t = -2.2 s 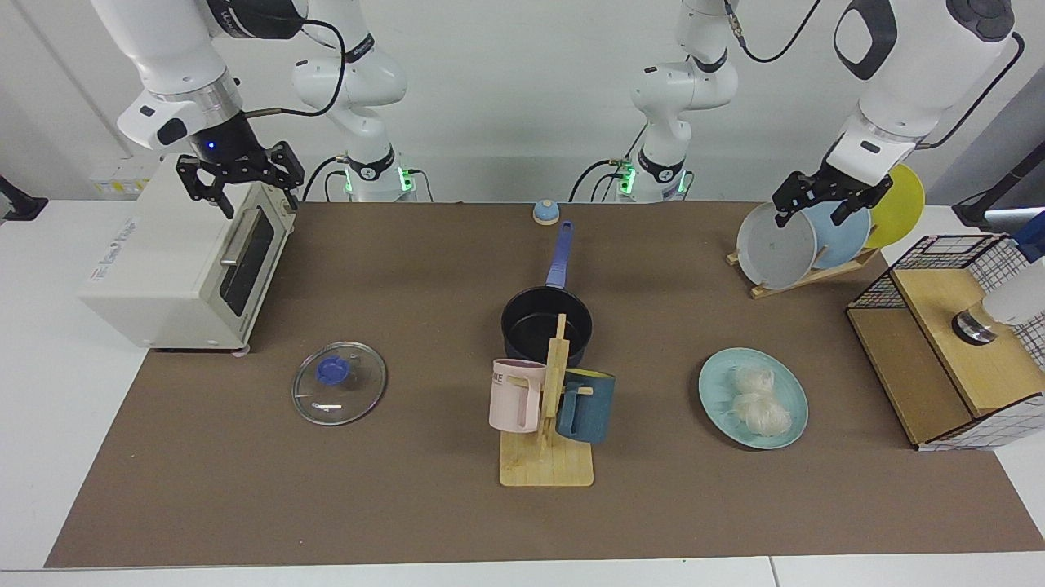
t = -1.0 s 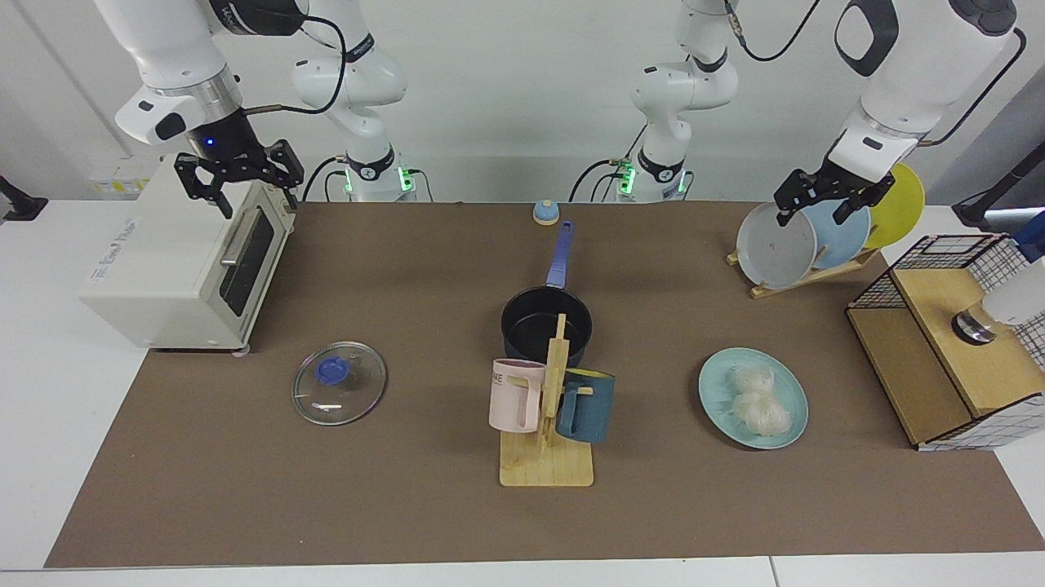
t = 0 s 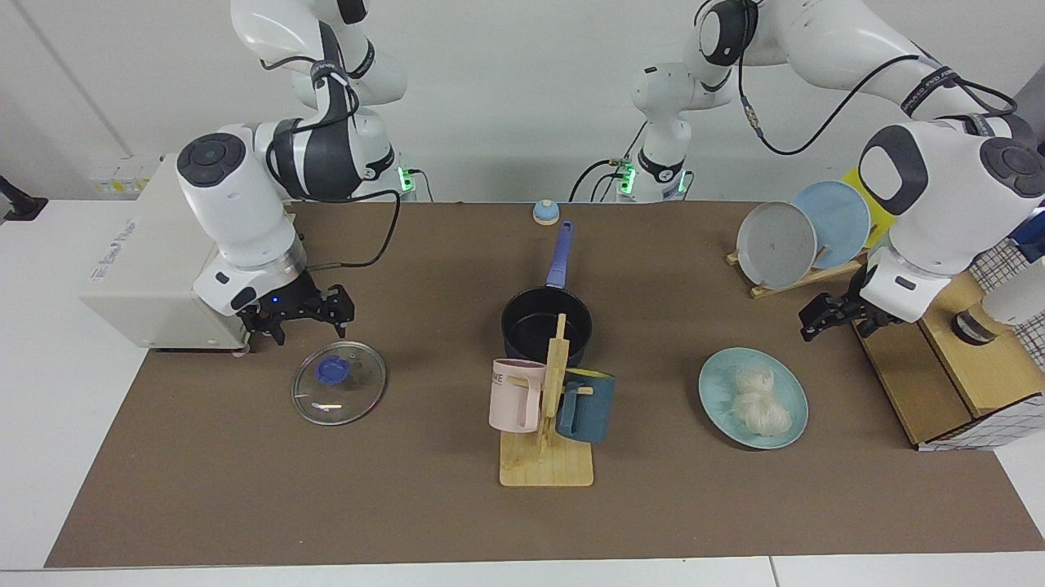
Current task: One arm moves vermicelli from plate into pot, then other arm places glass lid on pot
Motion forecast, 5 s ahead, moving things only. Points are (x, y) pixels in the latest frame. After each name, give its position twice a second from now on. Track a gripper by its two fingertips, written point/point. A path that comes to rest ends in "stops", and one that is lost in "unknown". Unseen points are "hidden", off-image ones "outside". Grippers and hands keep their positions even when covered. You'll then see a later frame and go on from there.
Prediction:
glass lid with blue knob: (340, 383) (340, 383) (340, 383) (337, 382) (333, 380) (323, 351) (314, 308) (318, 307) (328, 307) (329, 306) (341, 303)
white vermicelli bundle: (758, 401) (758, 401) (758, 403) (760, 405) (762, 406) (784, 341) (747, 284) (627, 281) (562, 298) (552, 318) (550, 335)
robot's left gripper: (808, 336)/(860, 332) (757, 385)/(803, 382) (737, 399)/(782, 397) (732, 395)/(775, 394) (743, 394)/(762, 393) (761, 325)/(783, 324) (721, 272)/(745, 272) (610, 270)/(632, 269) (545, 287)/(566, 286) (529, 316)/(548, 314) (540, 328)/(560, 326)
robot's right gripper: (286, 341)/(342, 335) (305, 372)/(354, 366) (312, 374)/(359, 368) (323, 375)/(350, 371) (322, 370)/(345, 366) (312, 341)/(336, 336) (304, 299)/(330, 295) (308, 299)/(333, 294) (318, 298)/(343, 293) (318, 297)/(343, 292) (327, 296)/(351, 292)

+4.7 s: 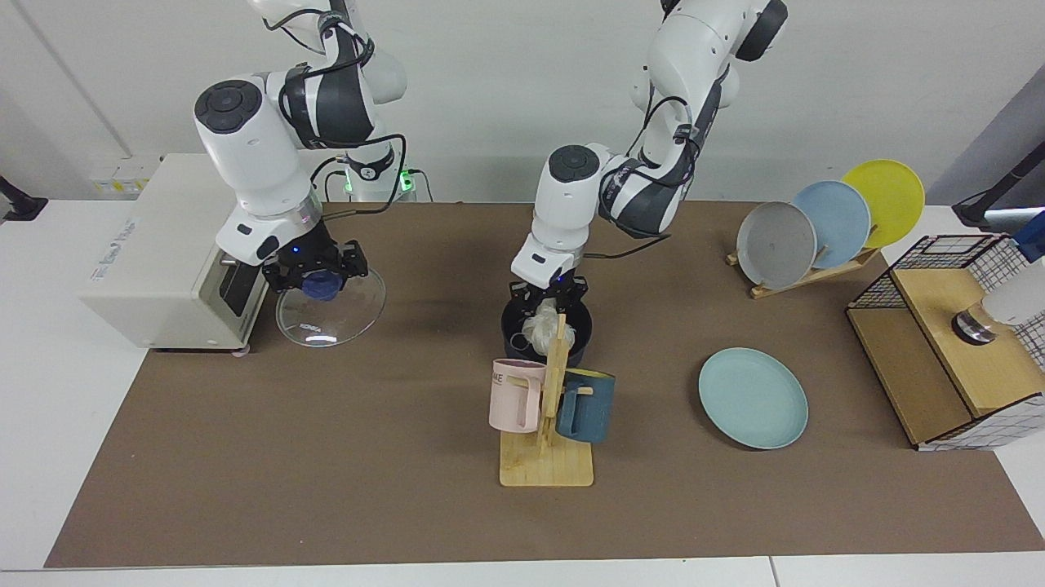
glass lid with blue knob: (330, 305) (348, 302) (352, 301) (355, 300) (365, 300) (393, 315) (431, 318) (487, 306) (527, 313) (548, 323) (547, 328)
robot's left gripper: (533, 321)/(553, 319) (539, 333)/(558, 331) (525, 325)/(544, 323) (530, 326)/(549, 325) (517, 323)/(558, 319) (531, 305)/(577, 298) (630, 282)/(682, 282) (765, 236)/(820, 234) (777, 225)/(830, 226) stops
robot's right gripper: (319, 297)/(344, 292) (338, 295)/(362, 290) (340, 294)/(363, 289) (345, 292)/(369, 288) (354, 291)/(377, 288) (387, 310)/(409, 307) (421, 309)/(443, 308) (478, 296)/(499, 297) (531, 293)/(552, 295) (537, 310)/(558, 313) (537, 317)/(557, 320)

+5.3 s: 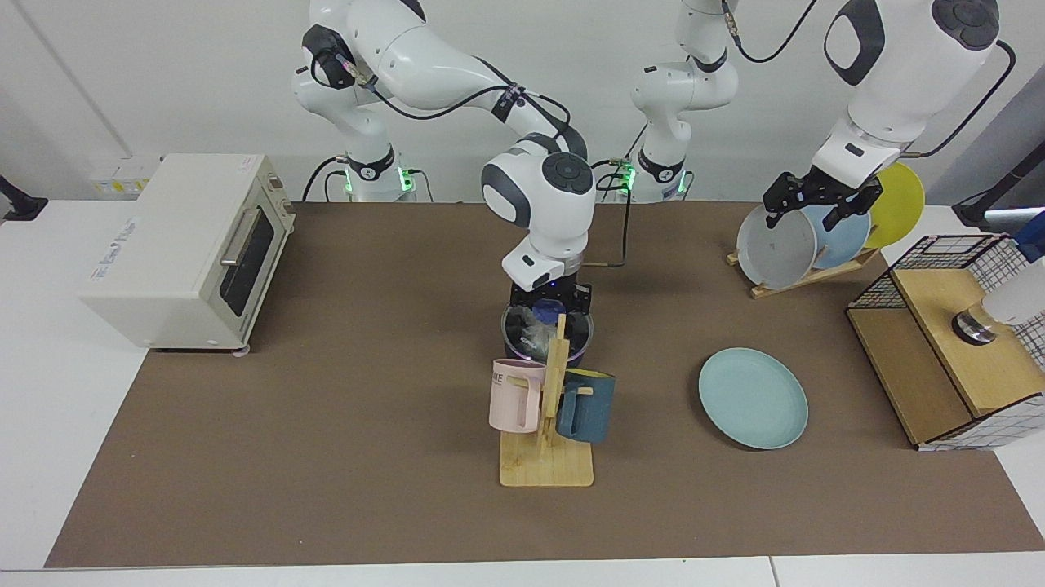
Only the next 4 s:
robot's right gripper: (537, 317)/(558, 320) (538, 314)/(559, 317) (537, 314)/(558, 317) (526, 310)/(572, 316) (525, 310)/(570, 316) (519, 302)/(566, 307) (493, 283)/(546, 285) (383, 287)/(438, 290) (288, 255)/(347, 254)

